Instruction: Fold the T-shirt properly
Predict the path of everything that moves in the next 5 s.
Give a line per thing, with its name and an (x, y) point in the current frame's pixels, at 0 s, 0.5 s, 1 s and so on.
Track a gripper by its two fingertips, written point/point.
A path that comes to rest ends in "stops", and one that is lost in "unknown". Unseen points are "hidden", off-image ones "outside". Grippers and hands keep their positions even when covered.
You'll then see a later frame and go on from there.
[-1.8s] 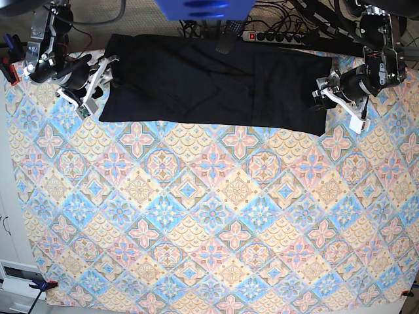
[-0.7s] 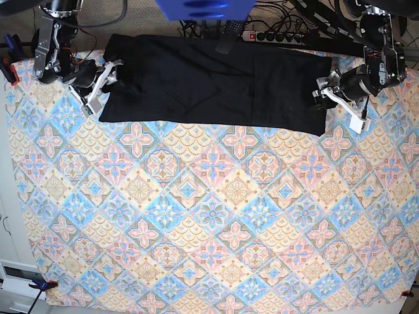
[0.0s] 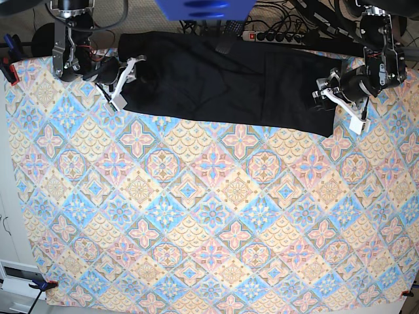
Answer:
black T-shirt: (227, 83) (202, 96) (178, 109) (172, 115) (194, 111) (204, 108) (210, 105) (215, 103) stops
robot's left gripper: (321, 100)/(305, 102) (321, 100)/(306, 102) (327, 103)/(313, 105) (308, 100)/(301, 101) (290, 95)/(287, 95) (280, 93)/(277, 93) stops
robot's right gripper: (153, 66)/(144, 70) (128, 79)/(126, 80) (91, 122)/(89, 123) (85, 140)/(83, 140) (163, 133)/(161, 135) (220, 118)/(219, 121) (232, 96)/(230, 111) (201, 121)/(195, 136) (181, 126)/(173, 140) (194, 112)/(186, 129) (191, 112)/(186, 125)

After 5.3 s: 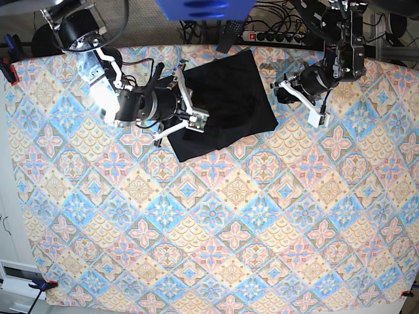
robot's left gripper: (280, 95)/(277, 95) (282, 100)/(279, 100) (283, 109)/(280, 109) (275, 116)/(262, 113) (264, 125)/(246, 110) (273, 118)/(259, 98) (270, 117)/(259, 95) (282, 110)/(272, 87) (266, 120)/(257, 97) (278, 123)/(276, 117) (303, 145)/(299, 141)
robot's right gripper: (193, 102)/(191, 106) (174, 63)/(174, 67) (172, 52)/(172, 64) (167, 65)/(165, 77) (168, 67)/(166, 80) (169, 72)/(167, 85) (166, 77)/(164, 90) (166, 77)/(164, 89) (166, 78)/(164, 90) stops

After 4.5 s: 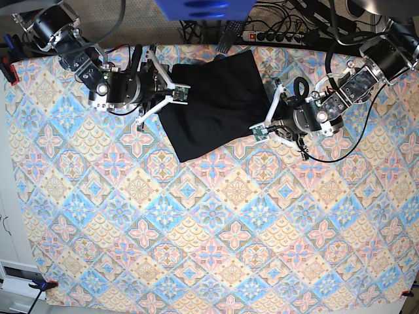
black T-shirt: (215, 103) (215, 103) (215, 103) (215, 103) (215, 103) (215, 103) (215, 103) (215, 103) (215, 103) (213, 106) (203, 119)
robot's left gripper: (278, 123)/(276, 117) (303, 145)/(299, 141) (291, 127)/(286, 126) (234, 83)/(230, 81) (229, 66)/(221, 65) (220, 78)/(214, 79) (223, 79)/(218, 80) (214, 82)/(213, 82) (248, 71)/(248, 71) (275, 69)/(274, 69) (243, 90)/(242, 90)
robot's right gripper: (164, 80)/(162, 92) (164, 80)/(161, 92) (140, 99)/(134, 111) (144, 131)/(136, 141) (141, 128)/(134, 138) (141, 127)/(134, 138) (139, 127)/(132, 138) (140, 126)/(133, 137) (140, 125)/(133, 136) (154, 75)/(151, 87) (151, 81)/(147, 93)

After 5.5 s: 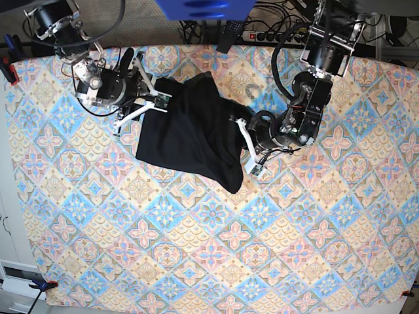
black T-shirt: (194, 132) (194, 132) (194, 132) (194, 132) (195, 133) (205, 131) (219, 130) (219, 130) (219, 130) (220, 130) (223, 134)
robot's left gripper: (240, 138)/(239, 137) (250, 92)/(249, 92) (227, 81)/(210, 71) (214, 95)/(197, 88) (211, 100)/(210, 99) (262, 124)/(261, 123) (279, 141)/(275, 141) (291, 162)/(278, 165) (267, 161)/(252, 159) (248, 164)/(234, 161) (267, 176)/(253, 172)

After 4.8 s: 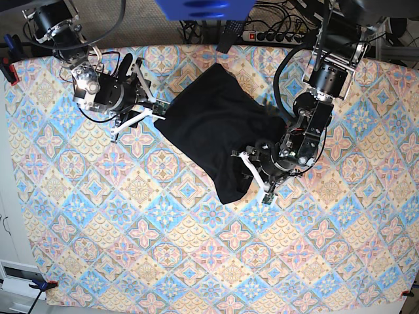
black T-shirt: (220, 131) (228, 139) (228, 139) (228, 139) (225, 146) (206, 142) (165, 118) (167, 119) stops
robot's left gripper: (260, 174)/(246, 170) (269, 180)/(254, 177) (274, 171)/(259, 170) (232, 151)/(227, 150) (260, 160)/(255, 160) (206, 152)/(201, 150) (217, 165)/(211, 164) (227, 144)/(222, 142) (218, 134)/(216, 133) (216, 144)/(214, 144) (217, 146)/(215, 145)
robot's right gripper: (142, 99)/(138, 111) (143, 99)/(138, 111) (142, 99)/(138, 111) (142, 99)/(138, 111) (135, 118)/(130, 129) (140, 144)/(137, 150) (113, 155)/(110, 160) (145, 137)/(143, 142) (172, 161)/(170, 165) (160, 163)/(157, 167) (156, 178)/(153, 182)

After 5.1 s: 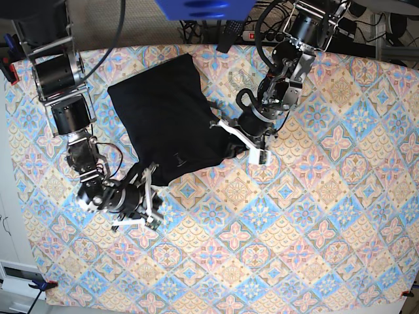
black T-shirt: (169, 121) (169, 121) (169, 121) (164, 124) (144, 128) (129, 128) (128, 129) (128, 129) (125, 131) (116, 135) (115, 135)
robot's left gripper: (224, 154)/(221, 153) (270, 142)/(268, 142) (270, 116)/(268, 117) (271, 118)/(268, 118) (271, 121)/(269, 121) stops
robot's right gripper: (152, 195)/(149, 199) (164, 151)/(162, 156) (215, 124)/(213, 129) (211, 119)/(210, 121) (171, 138)/(170, 141) (167, 153)/(165, 155) (173, 103)/(172, 106) (172, 89)/(170, 92) (149, 95)/(148, 97) (131, 102)/(129, 105) (122, 104)/(120, 106)

